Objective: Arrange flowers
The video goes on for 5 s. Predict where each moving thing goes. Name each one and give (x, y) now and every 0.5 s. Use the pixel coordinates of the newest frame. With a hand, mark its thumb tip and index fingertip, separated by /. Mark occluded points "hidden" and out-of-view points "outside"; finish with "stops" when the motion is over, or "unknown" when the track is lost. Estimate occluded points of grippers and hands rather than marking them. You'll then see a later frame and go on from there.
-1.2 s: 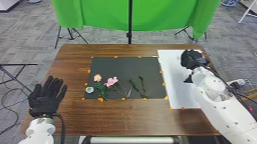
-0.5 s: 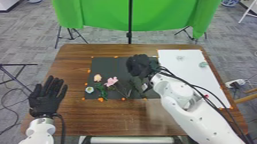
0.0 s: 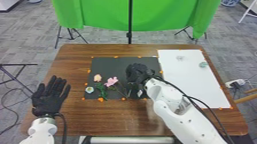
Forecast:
mint green flower: (203, 64) (203, 64) (203, 64) hidden hidden hidden hidden (139, 76) (138, 79) (137, 81) (137, 82)
left robot hand: (42, 84)/(54, 76) (43, 84)/(55, 76) (43, 84)/(55, 76) (43, 84)/(55, 76) (45, 84)/(57, 76) (46, 84)/(58, 75) (47, 84)/(59, 75) (48, 83)/(60, 75) (52, 84)/(63, 76) stops
right robot hand: (129, 81)/(127, 78) (129, 80)/(125, 75) (133, 78)/(129, 70) (185, 54)/(189, 42) (193, 65)/(193, 58) (193, 71)/(190, 67) (179, 69)/(176, 66) (148, 76)/(145, 72) (139, 81)/(136, 74) (149, 73)/(147, 65) (162, 63)/(162, 53)

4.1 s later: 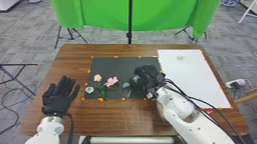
mint green flower: (137, 79) (137, 81) (137, 83) stops
pale gray flower: (180, 58) (180, 58) (180, 58) (180, 58) hidden hidden hidden hidden (150, 83) (152, 82) (153, 86)
left robot hand: (53, 84)/(64, 76) (53, 85)/(64, 77) (52, 85)/(64, 77) (52, 85)/(63, 77) (51, 84)/(62, 76) (50, 83)/(61, 75) (49, 82)/(60, 74) (47, 81)/(59, 73) (46, 83)/(58, 75) stops
right robot hand: (139, 81)/(135, 74) (151, 71)/(150, 62) (164, 61)/(165, 51) (177, 50)/(179, 39) (171, 58)/(172, 49) (166, 65)/(165, 58) (160, 72)/(158, 68) (146, 84)/(144, 79) (149, 86)/(147, 80) (154, 85)/(151, 77) (156, 81)/(153, 77)

